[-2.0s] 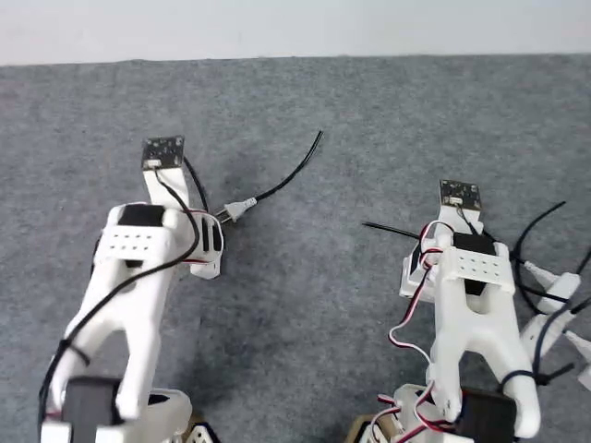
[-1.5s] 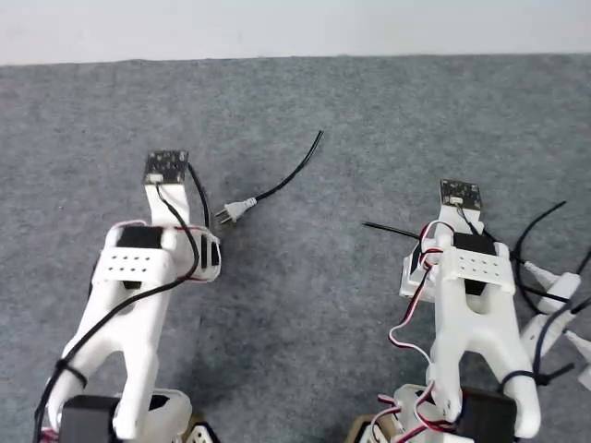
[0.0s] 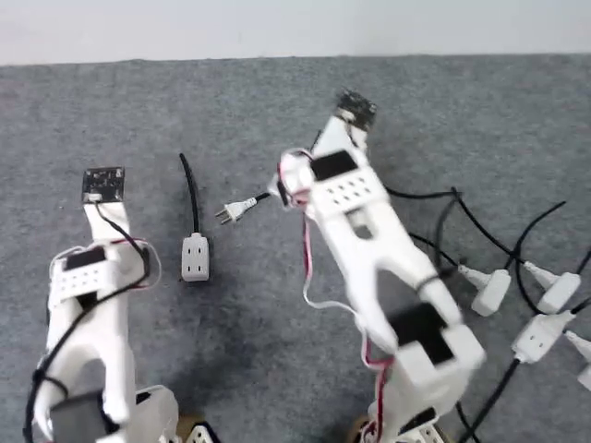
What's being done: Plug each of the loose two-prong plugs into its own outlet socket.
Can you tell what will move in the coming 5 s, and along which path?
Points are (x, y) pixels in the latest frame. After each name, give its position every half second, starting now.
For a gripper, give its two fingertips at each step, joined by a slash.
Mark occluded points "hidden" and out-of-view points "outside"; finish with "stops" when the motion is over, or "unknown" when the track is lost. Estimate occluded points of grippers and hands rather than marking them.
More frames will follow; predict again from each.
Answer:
white two-prong plug with black cord: (256, 198) (247, 198) (239, 198) (236, 200) (275, 241) (275, 241) (275, 241) (273, 241) (259, 221) (230, 238) (235, 246)
left gripper: (140, 277)/(116, 280) (138, 274)/(114, 277) (136, 272)/(112, 275) (135, 270)/(111, 273) (135, 270)/(111, 273) (135, 270)/(111, 273) (135, 270)/(111, 273) (135, 270)/(111, 273) (134, 272)/(111, 273) (155, 285)/(134, 279) (166, 290)/(146, 281)
right gripper: (288, 197)/(312, 209) (265, 197)/(287, 206) (242, 197)/(261, 204) (231, 198)/(246, 203) (266, 242)/(281, 239) (266, 241)/(284, 237) (263, 250)/(285, 246) (262, 253)/(283, 250) (253, 236)/(270, 232) (228, 256)/(243, 250) (233, 265)/(248, 259)

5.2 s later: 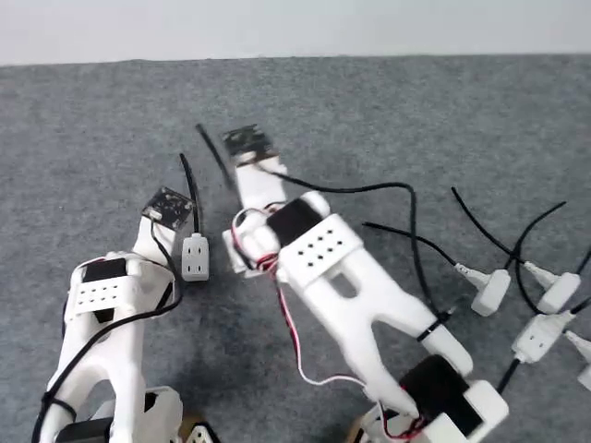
white two-prong plug with black cord: (246, 236) (230, 259) (224, 276) (231, 262) (204, 229) (242, 215) (326, 240) (327, 245) stops
left gripper: (163, 289)/(144, 281) (164, 287)/(144, 280) (176, 310)/(157, 299) (139, 297)/(118, 296) (116, 282)/(95, 286) (121, 280)/(99, 282) stops
right gripper: (243, 256)/(259, 250) (232, 281)/(248, 274) (223, 296)/(239, 288) (226, 281)/(243, 276) (198, 246)/(213, 242) (233, 235)/(248, 234) (317, 255)/(332, 255) (319, 256)/(346, 255) (318, 255)/(348, 253) (315, 255)/(342, 253) (316, 256)/(339, 254)

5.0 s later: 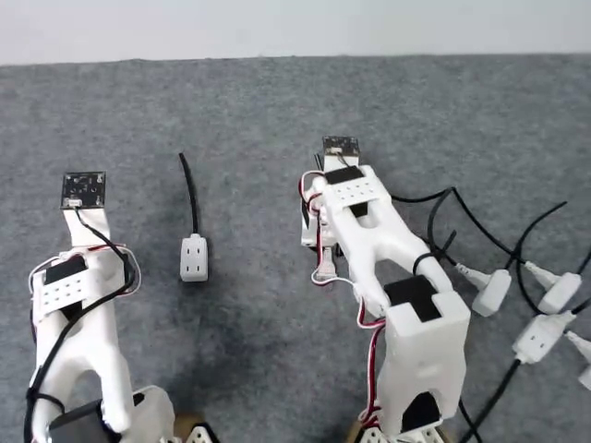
white two-prong plug with black cord: (327, 246) (328, 248) hidden hidden hidden hidden (199, 231) (198, 231) (197, 231) (200, 231) (193, 235)
left gripper: (123, 276)/(101, 279) (123, 275)/(101, 278) (139, 287)/(120, 283) (157, 300)/(140, 288) (170, 309)/(155, 291) (154, 291)/(136, 283) (138, 274)/(116, 274) (132, 270)/(109, 272) stops
right gripper: (316, 256)/(339, 254) (319, 256)/(337, 255) (290, 270)/(307, 266) (259, 286)/(275, 279) (230, 296)/(244, 287) (213, 276)/(228, 269) (196, 256)/(212, 250) (192, 250)/(207, 246) (192, 250)/(207, 245) (194, 250)/(212, 244) (187, 255)/(215, 244)

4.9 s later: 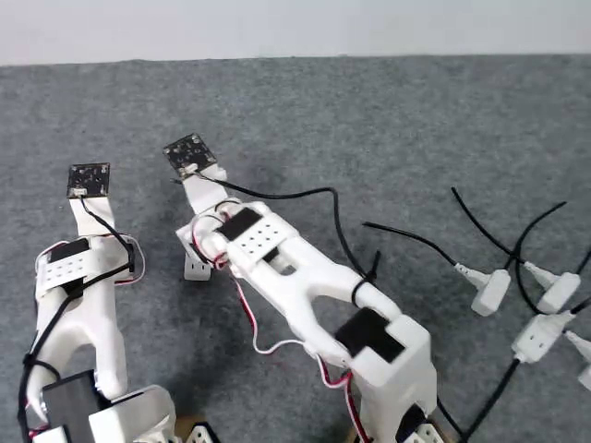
white two-prong plug with black cord: (194, 234) (187, 237) (181, 241) (187, 232) hidden hidden (539, 255) (528, 265) (519, 272) stops
white outlet socket with black cord: (199, 245) (198, 245) (197, 245) (197, 241) (361, 205) (496, 212) (546, 260) (533, 274) (524, 284) stops
left gripper: (130, 271)/(107, 273) (118, 274)/(96, 277) (95, 276)/(74, 284) (83, 277)/(63, 286) (92, 272)/(71, 280) (98, 269)/(77, 276) (104, 275)/(84, 282) (121, 292)/(102, 296) (135, 309)/(118, 311) (142, 324)/(125, 326) (143, 328)/(127, 330)
right gripper: (188, 254)/(215, 243) (181, 262)/(214, 251) (177, 268)/(211, 259) (183, 261)/(211, 256) (344, 226)/(374, 227) (475, 230)/(503, 238) (510, 279)/(535, 290) (470, 304)/(491, 313) (432, 327)/(450, 333) (410, 336)/(426, 336) (411, 330)/(427, 331)

